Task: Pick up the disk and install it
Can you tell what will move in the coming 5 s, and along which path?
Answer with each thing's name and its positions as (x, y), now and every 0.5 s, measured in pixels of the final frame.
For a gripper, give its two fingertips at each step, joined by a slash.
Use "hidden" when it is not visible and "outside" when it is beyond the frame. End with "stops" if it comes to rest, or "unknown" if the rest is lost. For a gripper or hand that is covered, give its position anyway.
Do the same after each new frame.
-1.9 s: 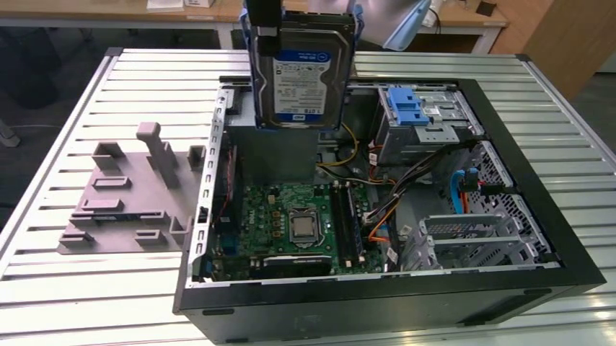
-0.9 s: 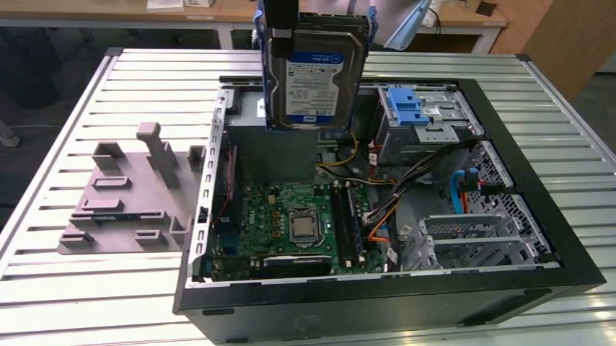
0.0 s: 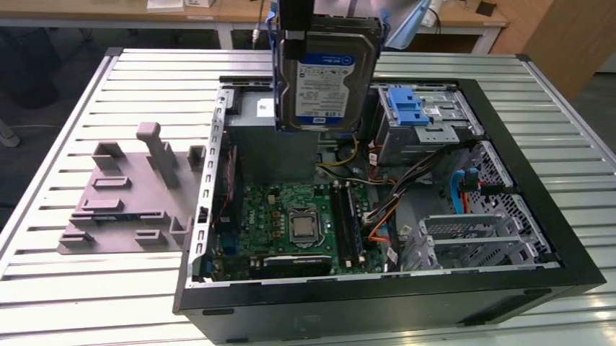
hard disk in blue caddy: (326, 75) (333, 76) (336, 76) (339, 77) (340, 79) (343, 81) (347, 82) stops
gripper: (296, 41)/(296, 55) (302, 41)/(302, 56) (308, 42)/(308, 57) (308, 42)/(308, 57) (309, 43)/(309, 58) (312, 46)/(312, 61) stops

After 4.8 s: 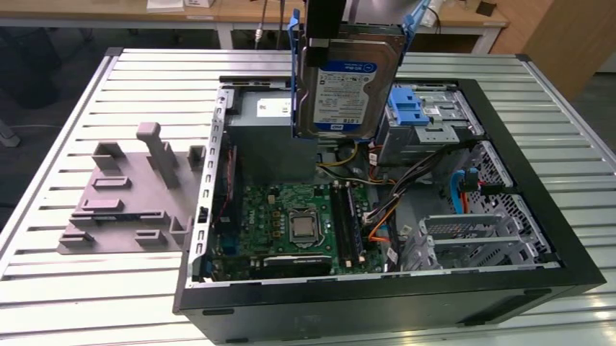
hard disk in blue caddy: (348, 83) (348, 85) (348, 87) (350, 92) (352, 98) (353, 105) (355, 111) (356, 118) (360, 125) (368, 133) (376, 140)
gripper: (316, 47)/(317, 62) (316, 47)/(317, 63) (317, 52)/(318, 68) (318, 58)/(319, 75) (319, 62)/(321, 78) (320, 68)/(321, 85) (321, 77)/(323, 95) (322, 83)/(324, 102) (323, 92)/(326, 112) (326, 105)/(328, 127) (341, 107)/(344, 129)

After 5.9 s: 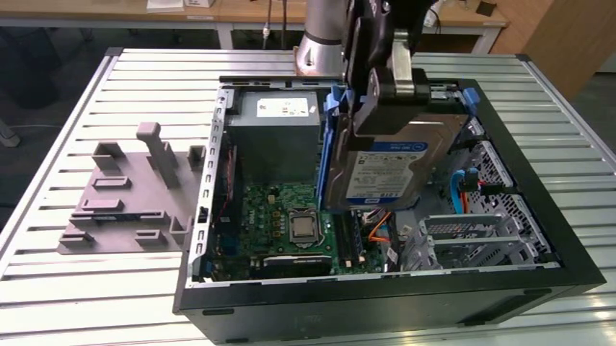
hard disk in blue caddy: (390, 154) (405, 158) (419, 163) (434, 167) (444, 170) (454, 173) (464, 176) (474, 179) (480, 179) (491, 179) (503, 179)
gripper: (354, 121)/(358, 144) (363, 127)/(368, 151) (383, 131)/(389, 155) (401, 135)/(408, 159) (410, 142)/(417, 167) (424, 145)/(433, 170) (445, 146)/(454, 170) (450, 146)/(460, 170) (456, 146)/(466, 171) (471, 147)/(482, 171) (484, 147)/(496, 171)

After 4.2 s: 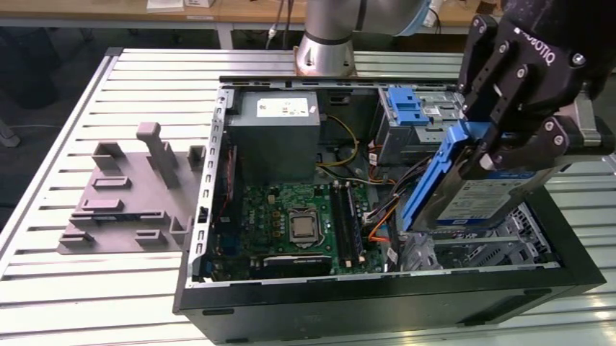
hard disk in blue caddy: (483, 179) (496, 179) (504, 179) (507, 181) (508, 183) (507, 184) (506, 186) (505, 188) (504, 190) stops
gripper: (462, 146)/(472, 171) (478, 147)/(489, 171) (486, 148)/(498, 172) (488, 149)/(500, 173) (490, 151)/(502, 174) (491, 153)/(503, 176) (491, 155)/(503, 178) (490, 157)/(501, 180) (488, 159)/(499, 183) stops

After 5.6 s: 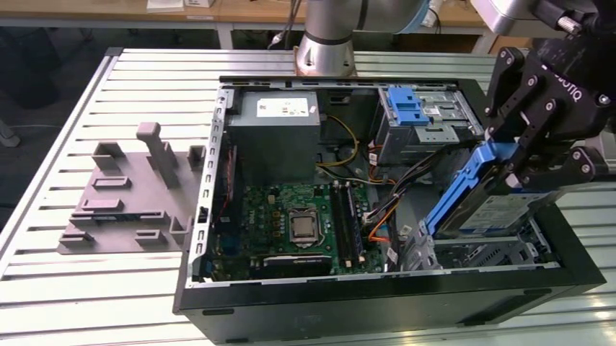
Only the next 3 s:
hard disk in blue caddy: (500, 193) (497, 196) (495, 198) (494, 200) (491, 203) (489, 206) (487, 209)
gripper: (485, 163)/(495, 186) (483, 166)/(494, 189) (481, 168)/(491, 191) (479, 171)/(489, 194) (476, 175)/(485, 198) (473, 179)/(482, 202) (471, 182)/(480, 204)

